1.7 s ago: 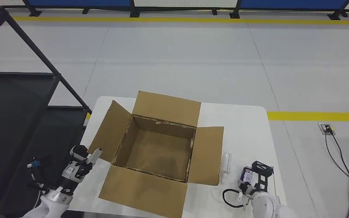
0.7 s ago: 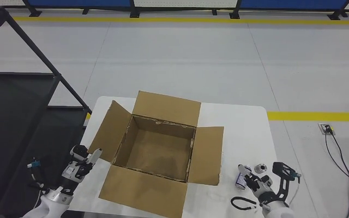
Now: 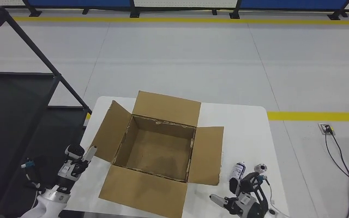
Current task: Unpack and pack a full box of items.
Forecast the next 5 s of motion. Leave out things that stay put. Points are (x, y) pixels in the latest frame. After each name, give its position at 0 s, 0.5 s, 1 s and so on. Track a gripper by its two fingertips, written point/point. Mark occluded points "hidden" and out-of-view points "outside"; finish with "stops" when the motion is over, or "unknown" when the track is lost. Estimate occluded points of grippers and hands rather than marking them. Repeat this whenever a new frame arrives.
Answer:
blue spray can: (237, 173) (237, 173) (237, 173) (237, 173) (237, 173) (237, 173) (231, 167) (192, 149) (152, 145) (152, 148) (155, 151)
robot's left gripper: (76, 146)/(96, 148) (73, 146)/(93, 147) (70, 146)/(89, 148) (73, 146)/(92, 148) (75, 147)/(94, 150) (73, 148)/(92, 150) (72, 148)/(91, 150) (61, 153)/(77, 155) (47, 165)/(58, 166) (42, 168)/(51, 170) (40, 168)/(48, 170)
robot's right gripper: (210, 198)/(232, 181) (200, 185)/(226, 172) (202, 168)/(227, 160) (230, 173)/(260, 174) (221, 176)/(255, 183) (224, 173)/(247, 179) (236, 168)/(244, 170) (200, 146)/(210, 145) (139, 148)/(148, 145) (147, 149)/(155, 146) (150, 154)/(159, 151)

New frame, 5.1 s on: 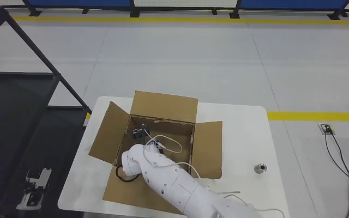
robot's left gripper: (40, 169)/(48, 170) (44, 166)/(54, 168) (54, 161)/(66, 164) (73, 156)/(88, 161) (91, 149)/(111, 156) (86, 149)/(107, 153) (84, 150)/(105, 154) (82, 150)/(101, 155) (80, 151)/(99, 155) stops
robot's right gripper: (148, 154)/(161, 150) (124, 150)/(155, 142) (116, 145)/(157, 139) (212, 143)/(248, 151) (236, 177)/(267, 176) (208, 182)/(238, 174) (202, 168)/(227, 166) (209, 167)/(223, 166) (211, 169)/(225, 168) (220, 165)/(226, 165) (240, 158)/(246, 160)

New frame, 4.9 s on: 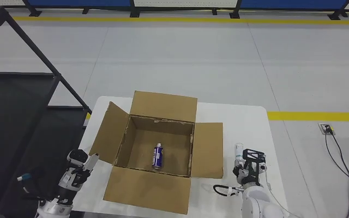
blue spray can: (158, 156) (158, 156) (158, 156) (158, 156) (158, 156) (158, 156) (154, 156) (148, 153) stops
white spray bottle: (239, 156) (231, 150) (223, 144) (198, 147) (167, 156) hidden (164, 161) (160, 159) (158, 157) stops
robot's left gripper: (79, 151)/(98, 155) (74, 151)/(91, 155) (69, 152)/(84, 156) (62, 153)/(76, 156) (56, 157)/(67, 160) (53, 159)/(63, 162) (53, 160)/(63, 164) (58, 159)/(69, 163) (68, 154)/(82, 158) (71, 153)/(86, 156) (71, 153)/(86, 157)
robot's right gripper: (237, 161)/(243, 162) (236, 153)/(241, 154) (232, 146)/(237, 147) (195, 154)/(201, 153) (165, 153)/(171, 152) (164, 151)/(177, 147) (166, 145)/(178, 143) (220, 133)/(240, 139) (250, 151)/(282, 171) (254, 162)/(275, 175) (258, 158)/(263, 162)

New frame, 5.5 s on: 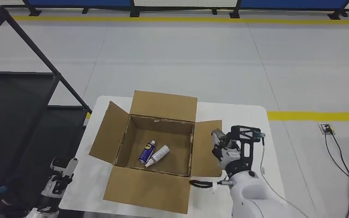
small metal cylinder: (219, 136) hidden hidden hidden hidden hidden (177, 145) hidden hidden (177, 145) hidden
robot's left gripper: (63, 158)/(76, 161) (53, 165)/(63, 166) (50, 165)/(59, 166) (49, 165)/(57, 165) (51, 164)/(60, 165) (52, 164)/(62, 165) (49, 159)/(60, 160) (50, 153)/(63, 154) (90, 144)/(109, 150) (115, 148)/(137, 157) (124, 149)/(145, 155)
robot's right gripper: (216, 134)/(223, 135) (162, 144)/(168, 143) (171, 139)/(176, 138) (170, 141)/(175, 140) (172, 145)/(180, 144) (165, 143)/(180, 141) (151, 142)/(184, 139) (154, 138)/(187, 138) (222, 124)/(237, 142) (202, 133)/(216, 147) (170, 128)/(183, 138)

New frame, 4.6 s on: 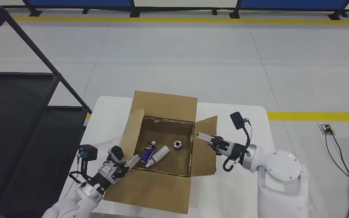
clear tape strip: (106, 145) (110, 145) (114, 146) (108, 146) stops
robot's left gripper: (118, 148)/(140, 157) (124, 149)/(145, 155) (128, 150)/(149, 155) (110, 147)/(126, 152) (91, 183)/(103, 193) (111, 190)/(120, 213) (110, 181)/(115, 199) (112, 168)/(114, 178) (115, 153)/(130, 158) (122, 148)/(141, 154) (130, 143)/(152, 148)
robot's right gripper: (198, 134)/(210, 146) (164, 128)/(179, 139) (157, 136)/(176, 143) (166, 123)/(183, 132) (186, 99)/(200, 112) (189, 98)/(203, 111) (186, 95)/(195, 110) (192, 91)/(195, 105) (176, 109)/(187, 122) (166, 108)/(179, 131) (160, 118)/(174, 140)

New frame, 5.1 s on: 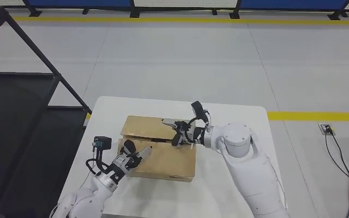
clear tape strip: (108, 147) (106, 147) (105, 147) (107, 146) (107, 143) (106, 137) (104, 135) (103, 130) (108, 127) (122, 131) (130, 135)
robot's left gripper: (131, 142)/(152, 147) (92, 138)/(103, 133) (84, 160)/(86, 147) (105, 154)/(105, 138) (107, 142)/(103, 124) (99, 131)/(90, 115) (91, 130)/(82, 118) (90, 125)/(86, 119) (111, 124)/(117, 125) (129, 127)/(143, 133) (139, 128)/(159, 134)
robot's right gripper: (163, 119)/(175, 140) (175, 123)/(183, 143) (172, 133)/(181, 145) (172, 134)/(182, 146) (171, 135)/(182, 146) (171, 133)/(182, 145) (169, 130)/(180, 144) (170, 131)/(180, 145) (175, 121)/(181, 139) (183, 122)/(186, 140) (188, 125)/(191, 143)

